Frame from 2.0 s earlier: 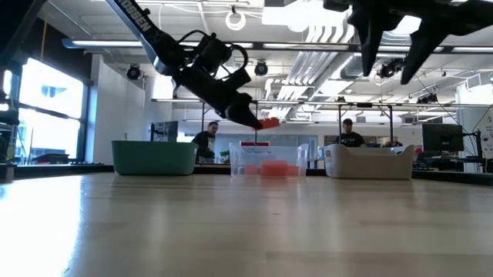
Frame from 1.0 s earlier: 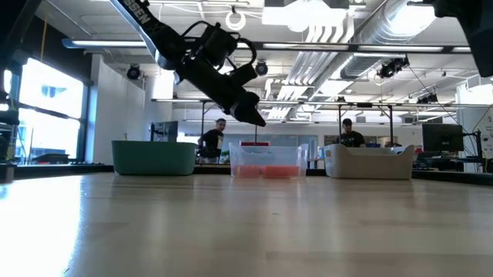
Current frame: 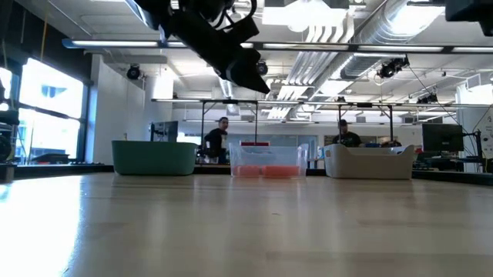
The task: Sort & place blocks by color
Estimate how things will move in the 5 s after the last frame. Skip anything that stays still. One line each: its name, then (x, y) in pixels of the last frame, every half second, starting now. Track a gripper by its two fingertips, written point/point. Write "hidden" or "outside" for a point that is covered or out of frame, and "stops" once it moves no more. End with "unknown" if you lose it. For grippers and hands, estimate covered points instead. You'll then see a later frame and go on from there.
blue block: hidden hidden hidden hidden hidden hidden (467, 171) (387, 143) (309, 117) (267, 101) (253, 86)
robot's left gripper: (261, 88)/(268, 91) (258, 89)/(265, 94) (258, 89)/(265, 94) (258, 89)/(265, 94) (259, 88)/(264, 95) (257, 89)/(264, 95) (253, 99)/(260, 101) (261, 96)/(268, 86) (252, 92)/(259, 75) (252, 83)/(254, 64) (246, 73)/(242, 54)
robot's right gripper: outside outside outside outside outside outside outside (368, 145)/(390, 149) (305, 125)/(319, 129) (259, 103)/(267, 110) (255, 80)/(258, 90)

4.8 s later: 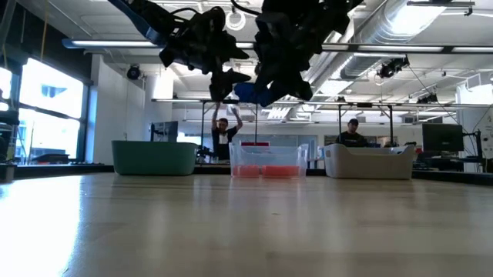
blue block: (253, 93) (253, 79) (256, 78) (259, 77) (262, 78) (263, 74) (264, 68) (265, 64) (264, 65) (263, 66) (253, 81)
robot's left gripper: (249, 78)/(248, 60) (248, 71)/(244, 53) (249, 74)/(247, 57) (250, 77)/(248, 61) (249, 89)/(252, 74) (248, 84)/(248, 68) (257, 70)/(256, 51) (261, 69)/(260, 50) (262, 69)/(262, 57) (263, 66)/(263, 57) (255, 75)/(256, 67)
robot's right gripper: (256, 93)/(261, 102) (256, 76)/(259, 86) (259, 77)/(261, 87) (262, 75)/(263, 85) (265, 77)/(266, 86) (276, 77)/(276, 86) (275, 67)/(274, 76) (269, 62)/(268, 71) (269, 63)/(268, 72) (269, 65)/(269, 77) (268, 72)/(271, 87)

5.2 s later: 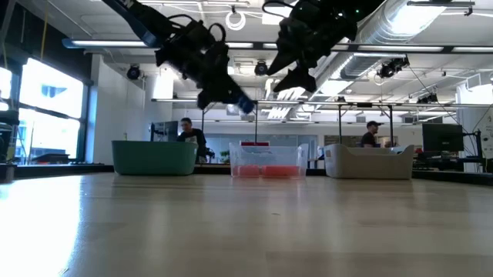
blue block: (240, 100) (197, 112) (175, 129) hidden hidden hidden hidden hidden hidden hidden hidden
robot's left gripper: (240, 98)/(242, 92) (196, 110)/(200, 108) (172, 118)/(177, 119) (167, 119)/(175, 120) (179, 113)/(188, 110) (195, 87)/(205, 80) (204, 75)/(213, 64) (206, 70)/(216, 57) (207, 69)/(216, 56) (207, 70)/(216, 57) (217, 63)/(225, 51)
robot's right gripper: (267, 75)/(273, 90) (273, 80)/(283, 96) (319, 101)/(333, 110) (378, 98)/(390, 102) (439, 90)/(445, 88) outside outside outside outside outside (486, 147)/outside

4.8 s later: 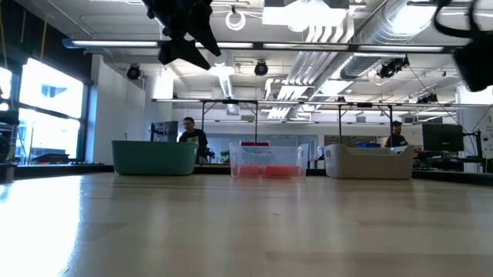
robot's left gripper: (211, 69)/(220, 57) (211, 48)/(217, 37) (182, 10)/outside (166, 9)/outside (173, 37)/(172, 20) (160, 61)/(157, 45) (143, 77)/(137, 61) (140, 77)/(133, 61) stops
robot's right gripper: outside (374, 126)/(383, 132) (334, 110)/(341, 113) (351, 136)/(359, 138) (347, 138)/(361, 141) (315, 85)/(325, 93) (299, 15)/(303, 30) (338, 13)/(337, 29) (368, 48)/(360, 63) (371, 87)/(368, 98) (368, 91)/(368, 101)

